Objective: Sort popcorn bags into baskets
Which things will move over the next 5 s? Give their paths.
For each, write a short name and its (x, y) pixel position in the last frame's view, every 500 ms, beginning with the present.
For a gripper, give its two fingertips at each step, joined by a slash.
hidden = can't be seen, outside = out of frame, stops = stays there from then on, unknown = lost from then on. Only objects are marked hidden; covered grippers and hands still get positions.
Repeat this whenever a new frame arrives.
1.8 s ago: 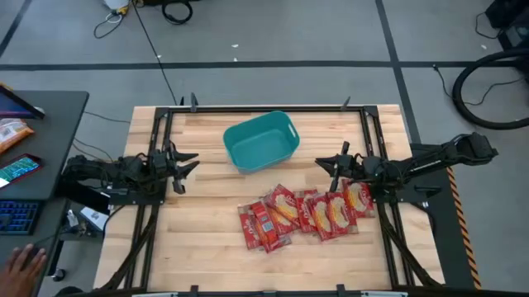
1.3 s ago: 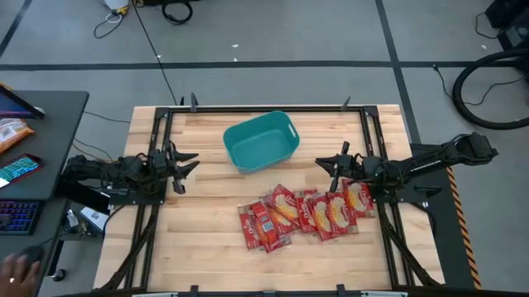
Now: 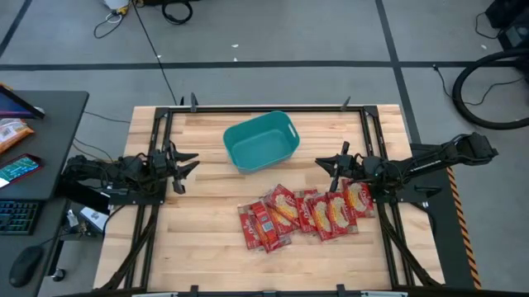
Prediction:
robot's left gripper: (199, 154)/(200, 161) (196, 151)/(198, 158) (190, 146)/(191, 152) (193, 148)/(194, 154) (214, 164)/(215, 170) (223, 183)/(223, 189) (234, 197)/(234, 204) (251, 209)/(250, 221) (257, 217)/(253, 226) (259, 214)/(255, 222) (259, 212)/(257, 215)

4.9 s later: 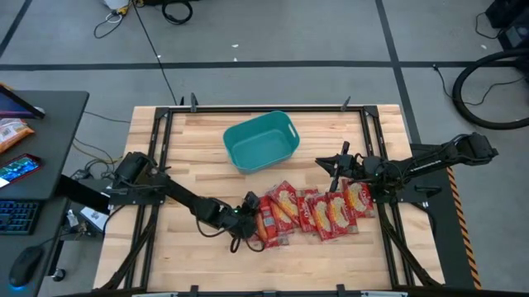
red popcorn bag: (269, 224) (259, 219) (258, 191) (258, 163) (258, 141) (260, 148) (260, 154) stops
red popcorn bag: (288, 202) (289, 199) (291, 198) (293, 196) (294, 196) (294, 196) (294, 196) (294, 196) (294, 196) (289, 197) (281, 189)
red popcorn bag with barcode: (268, 218) (263, 213) (263, 211) stops
robot's left gripper: (260, 211)/(257, 216) (249, 209)/(249, 209) (244, 183)/(244, 183) (248, 150)/(248, 151) (244, 144)/(244, 144) (245, 145)/(248, 149) (270, 166)/(270, 176) (284, 184)/(281, 192) (287, 190)/(282, 195) (284, 200)/(284, 200) (271, 188)/(271, 189)

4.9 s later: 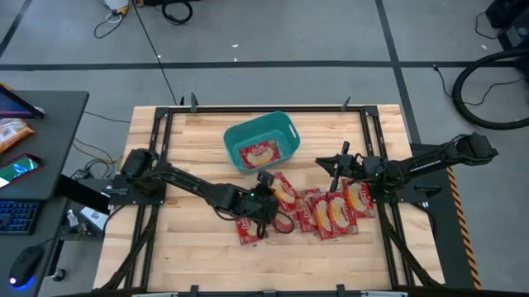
red popcorn bag: (283, 191) (275, 178) (273, 161) (267, 152) (259, 149) stops
red popcorn bag: (283, 211) (283, 210) (283, 210) (283, 210) (283, 210) (283, 210) (283, 210) (285, 210) (284, 210) (283, 209) (279, 197)
robot's left gripper: (274, 190)/(274, 191) (263, 176)/(263, 176) (260, 161)/(260, 161) (255, 142)/(255, 142) (250, 141)/(253, 147) (266, 170)/(265, 178) (272, 197)/(269, 204) (276, 202)/(269, 209) (277, 206)/(272, 212) (275, 209)/(275, 210) (270, 194)/(270, 194)

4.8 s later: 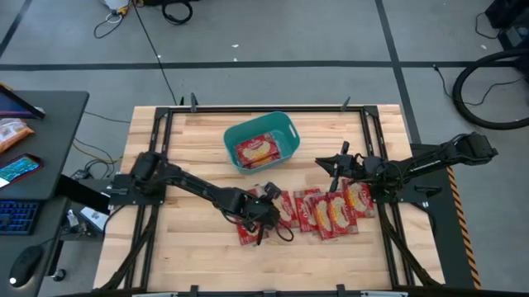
red popcorn bag: (283, 209) (273, 179) (264, 149) (261, 143) stops
red popcorn bag with barcode: (263, 207) (264, 207) (265, 206) (265, 206) (265, 206) (265, 206) (266, 206) (267, 204) (270, 200) (280, 176) (269, 149)
robot's left gripper: (273, 205)/(273, 205) (269, 173)/(269, 173) (249, 143)/(250, 143) (254, 141)/(257, 146) (267, 184)/(265, 193) (261, 201)/(255, 211) (257, 201)/(250, 210) (254, 205)/(254, 206) (259, 198)/(259, 198) (267, 172)/(267, 172) (255, 146)/(255, 146)

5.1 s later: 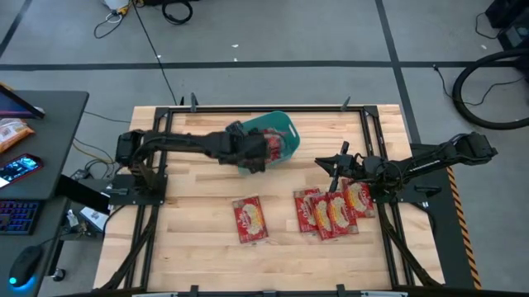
red popcorn bag: (250, 220) (250, 220) (250, 220) (250, 220) (250, 220) (251, 220) (252, 219) (259, 210) (262, 191) (265, 165) (261, 144)
robot's left gripper: (252, 142)/(252, 142) (253, 134)/(256, 139) (264, 186)/(262, 194) (247, 208)/(240, 218) (245, 216)/(237, 223) (245, 216)/(237, 222) (244, 219)/(242, 221) (250, 210)/(249, 210) (253, 193)/(253, 194) (259, 168)/(259, 169) (254, 143)/(254, 144)

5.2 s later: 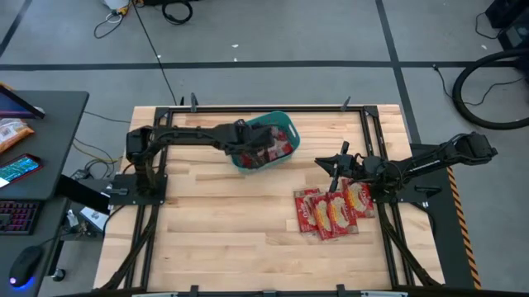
red popcorn bag: (309, 210) (309, 210) (309, 210) (309, 210) (305, 210) (294, 197) (276, 166) (261, 141) (257, 140) stops
robot's left gripper: (255, 142)/(257, 146) (282, 173)/(280, 183) (298, 196)/(292, 203) (302, 200)/(296, 206) (299, 206)/(298, 207) (286, 193)/(286, 193) (265, 155)/(265, 155) (247, 143)/(247, 143) (246, 144)/(249, 149) (263, 166)/(264, 174) (262, 189)/(261, 195)

